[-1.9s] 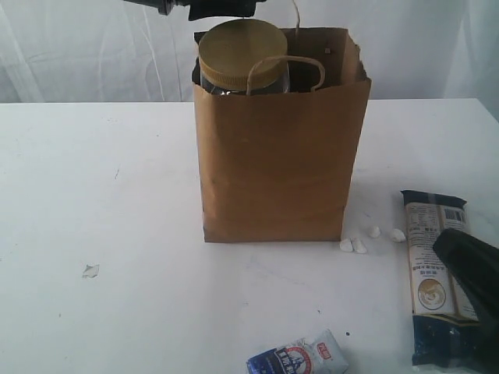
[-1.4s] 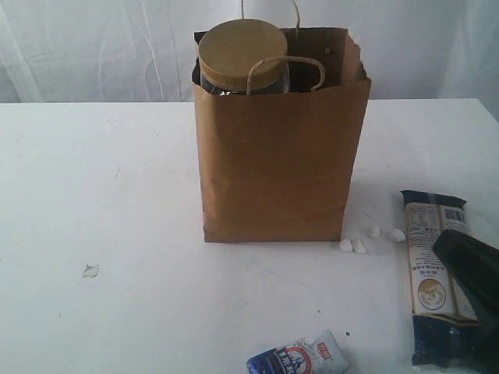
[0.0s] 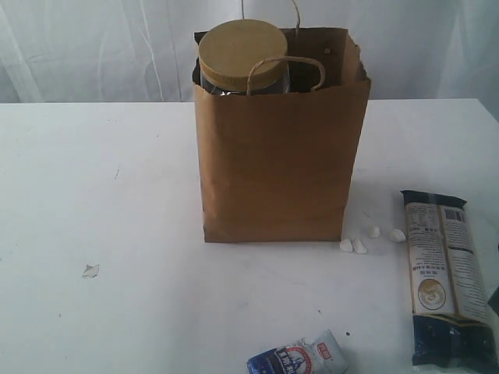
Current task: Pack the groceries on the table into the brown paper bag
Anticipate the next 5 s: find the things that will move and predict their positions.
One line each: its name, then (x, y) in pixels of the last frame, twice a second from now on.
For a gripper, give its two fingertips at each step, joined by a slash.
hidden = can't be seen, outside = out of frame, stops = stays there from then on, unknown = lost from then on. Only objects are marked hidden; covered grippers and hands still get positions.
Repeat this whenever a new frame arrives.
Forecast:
spaghetti packet: (448, 280) (448, 280) (448, 280) (448, 280) (448, 280) (448, 280) (448, 281) (453, 283) (469, 238) (481, 117) (401, 8)
robot's right gripper: outside outside (492, 231)/(492, 231) (429, 228)/(491, 219) (397, 219)/(456, 226) (413, 211)/(474, 220) (410, 221)/(470, 233) (419, 224)/(452, 230) (449, 167)/(476, 166) outside outside

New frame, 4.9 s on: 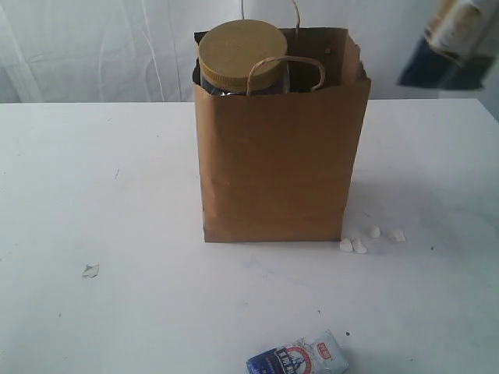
spaghetti packet: (463, 17) (366, 5) (324, 2) (320, 6) (331, 15) (335, 36) (325, 76) (313, 117) stops
robot's right gripper: outside outside outside outside outside outside (313, 8)/(326, 6) (305, 21)/(330, 19) (305, 20)/(330, 18) outside outside

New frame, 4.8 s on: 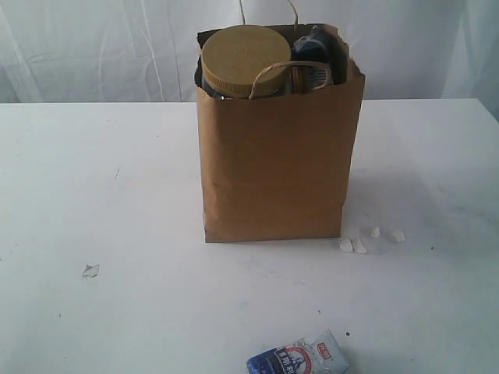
white garlic clove: (398, 235) (398, 235) (398, 235) (398, 235) (398, 235) (401, 237) (410, 155) (418, 73) hidden hidden hidden
robot's right gripper: outside outside outside (486, 266)/(486, 266) (392, 236)/(410, 231) (390, 233)/(402, 229) (411, 233)/(414, 233) (428, 81)/(431, 80) outside outside outside

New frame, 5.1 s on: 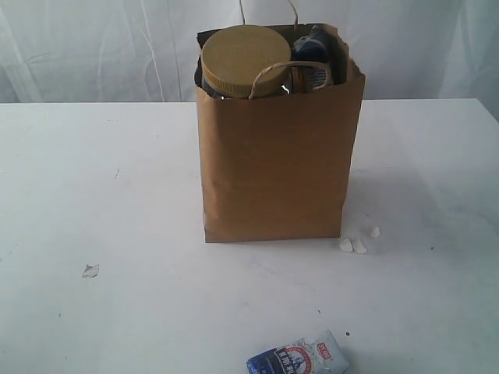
white garlic clove: (374, 231) (374, 231) (377, 235) (380, 238) (383, 241) (439, 151) hidden hidden hidden hidden hidden
robot's right gripper: outside (466, 168)/(466, 168) (375, 217)/(391, 215) (368, 222)/(384, 218) (373, 237)/(377, 236) (427, 150)/(430, 148) outside outside outside outside outside

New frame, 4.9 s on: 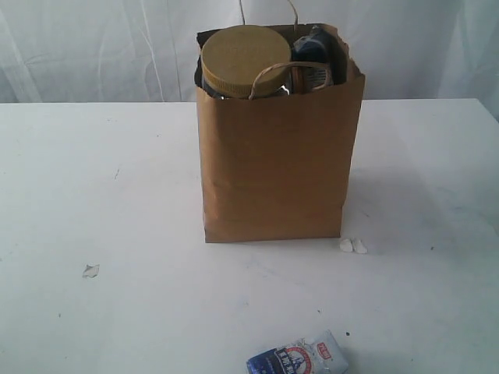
white garlic clove: (359, 246) (359, 246) (359, 246) (359, 246) (359, 249) (359, 261) (373, 265) hidden hidden hidden hidden
robot's right gripper: outside outside outside (358, 224)/(372, 220) (351, 247)/(369, 238) (350, 266)/(355, 264) (372, 252)/(377, 250) (384, 139)/(390, 138) outside outside outside

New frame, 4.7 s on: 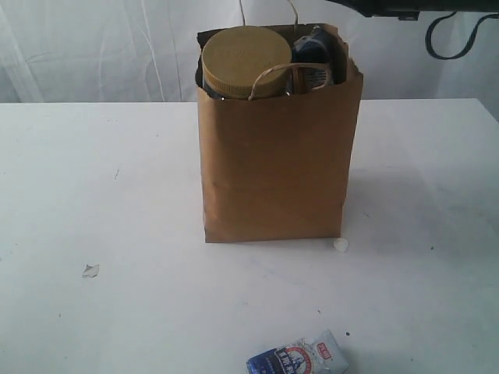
robot's right gripper: outside outside outside outside (492, 201)/(492, 201) (345, 247)/(371, 234) (337, 244)/(363, 231) (336, 244)/(361, 232) (336, 247)/(358, 238) (343, 245)/(351, 241) (342, 244)/(351, 240)

